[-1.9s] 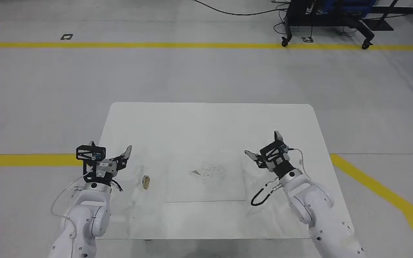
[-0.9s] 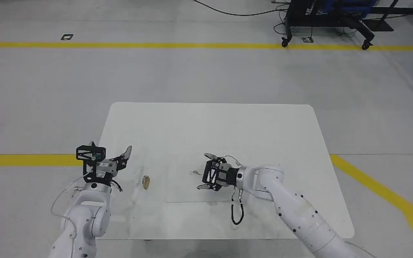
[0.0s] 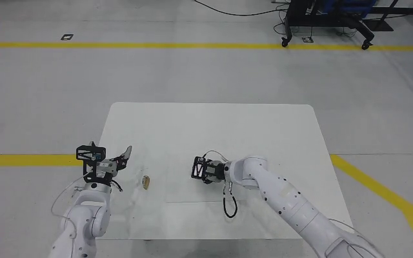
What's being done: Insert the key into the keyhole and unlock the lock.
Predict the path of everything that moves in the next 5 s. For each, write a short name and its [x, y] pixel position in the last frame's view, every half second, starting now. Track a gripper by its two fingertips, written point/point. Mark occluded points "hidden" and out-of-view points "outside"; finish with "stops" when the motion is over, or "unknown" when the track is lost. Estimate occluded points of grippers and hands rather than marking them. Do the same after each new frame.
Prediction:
small silver key: hidden [196, 168] [201, 167] [207, 166] [210, 165] [213, 161] [213, 155] [206, 155] [199, 159] stops
robot's left gripper: [93, 143]/[135, 148] [93, 143]/[135, 148] [93, 143]/[135, 148] [93, 143]/[135, 148] [112, 141]/[133, 150] [163, 136]/[128, 144] [190, 148]/[185, 173] [193, 155]/[189, 181] [196, 162]/[196, 176] [197, 160]/[198, 169] [198, 163]/[198, 164]
robot's right gripper: [193, 175]/[195, 166] [196, 167]/[196, 166] [202, 166]/[202, 166] [210, 163]/[210, 162] [211, 164]/[211, 163] [211, 164]/[211, 163] [215, 153]/[215, 153] [206, 151]/[206, 151] [200, 155]/[200, 155] [199, 156]/[199, 156] [197, 156]/[197, 156]

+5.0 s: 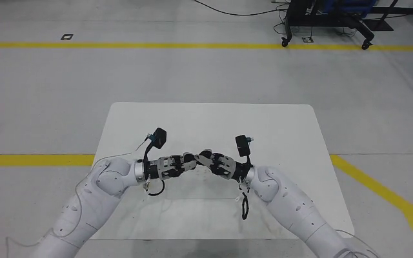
small silver key: [196, 159] [197, 159] [193, 153] [187, 151] [192, 166] [197, 179] [197, 185] [199, 183] [209, 170] [233, 147] [233, 147]
robot's left gripper: [198, 163]/[198, 164] [199, 164]/[199, 164] [191, 155]/[191, 155] [184, 153]/[184, 153] [191, 168]/[191, 169] [195, 179]/[195, 180] [196, 185]/[196, 185] [195, 186]/[195, 187] [183, 159]/[183, 172] [178, 156]/[179, 175] [127, 138]/[151, 156]
robot's right gripper: [197, 156]/[197, 156] [198, 156]/[198, 156] [197, 164]/[198, 151] [205, 171]/[206, 145] [205, 179]/[205, 158] [204, 183]/[204, 175] [199, 187]/[200, 179] [197, 186]/[197, 186] [212, 169]/[212, 169] [236, 148]/[236, 148] [236, 148]/[236, 148]

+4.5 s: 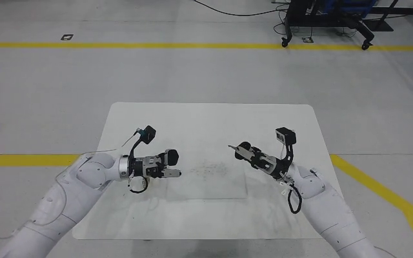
small silver key: [233, 147] [233, 147] [233, 147] [233, 147] [233, 147] [233, 147] [233, 147] [218, 142] [200, 139] [192, 147] [205, 135]
brass padlock: [146, 182] [146, 182] [146, 182] [146, 182] [149, 182] [155, 174] [158, 162] [170, 162] [181, 163] [181, 157] [180, 154]
robot's left gripper: [178, 156]/[179, 175] [127, 138]/[151, 156] [130, 173]/[159, 194] [140, 174]/[156, 184] [149, 180]/[149, 180] [153, 174]/[153, 174] [156, 156]/[156, 156] [176, 158]/[175, 158] [184, 158]/[184, 158] [186, 149]/[186, 149] [190, 150]/[190, 150]
robot's right gripper: [236, 148]/[236, 148] [236, 148]/[236, 148] [236, 148]/[236, 148] [236, 148]/[236, 148] [236, 148]/[236, 148] [236, 148]/[236, 148] [236, 148]/[236, 148] [221, 138]/[221, 138] [201, 139]/[201, 139] [195, 146]/[195, 146] [206, 135]/[206, 135]

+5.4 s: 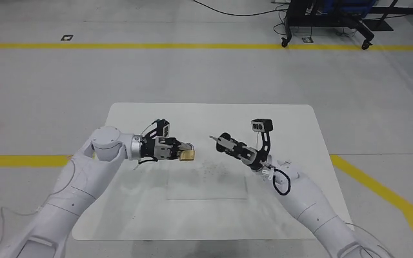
small silver key: [214, 138] [217, 147] [220, 147] [215, 148] [210, 150] [209, 151] [209, 152] hidden hidden hidden hidden
brass padlock: [187, 153] [190, 151] [197, 152] [200, 152] [202, 151] [203, 149] stops
robot's left gripper: [195, 149]/[195, 148] [199, 144]/[199, 144] [202, 153]/[202, 153] [204, 152]/[204, 152] [209, 151]/[209, 151] [208, 148]/[209, 147] stops
robot's right gripper: [218, 139]/[218, 139] [222, 148]/[222, 148] [219, 150]/[219, 149] [225, 145]/[225, 145] [213, 149]/[213, 148] [210, 153]/[210, 152] [212, 153]/[212, 153] [211, 153]/[211, 153] [212, 150]/[212, 150] [211, 151]/[211, 151] [210, 172]/[204, 134]

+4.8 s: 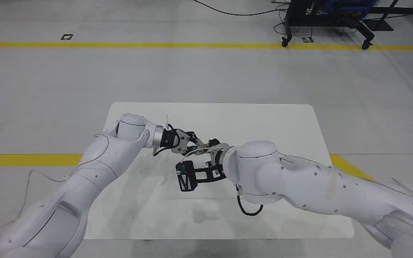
small silver key: hidden hidden hidden [207, 145] [206, 143] [205, 141] [204, 140] [204, 138] [206, 137] [208, 136] [209, 136]
brass padlock: [203, 147] [204, 145] [204, 142] [204, 140] [202, 138] [201, 136] [200, 134] [200, 133] [202, 132] stops
robot's left gripper: [209, 147]/[209, 147] [209, 147]/[209, 147] [209, 142]/[209, 141] [209, 139]/[209, 139] [209, 139]/[209, 139] [206, 134]/[206, 134] [206, 134]/[206, 133] [204, 127]/[204, 127] stops
robot's right gripper: [208, 163]/[204, 143] [211, 176]/[204, 130] [200, 191]/[195, 150] [199, 167]/[199, 167] [202, 153]/[202, 153] [203, 163]/[205, 141] [206, 171]/[207, 136] [200, 164]/[214, 122] [202, 161]/[217, 120] [198, 152]/[210, 127] [202, 147]/[209, 131]

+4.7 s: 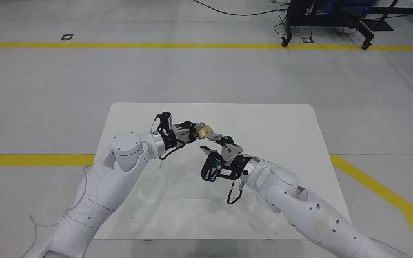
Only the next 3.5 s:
small silver key: [209, 136] [209, 136] [210, 135] hidden hidden hidden hidden [212, 191]
brass padlock: [204, 130] [205, 130] [205, 130] [205, 140] [205, 149] [209, 160] [213, 171] [217, 183]
robot's left gripper: [206, 126]/[206, 125] [206, 126]/[206, 126] [207, 127]/[207, 126] [205, 125]/[205, 125] [205, 138]/[205, 138] [215, 169]/[216, 169] [199, 168]/[224, 154] [201, 145]/[221, 133]
robot's right gripper: [201, 147]/[209, 129] [205, 142]/[209, 134] [209, 135]/[210, 134] [215, 133]/[218, 129] [237, 135]/[260, 110] stops

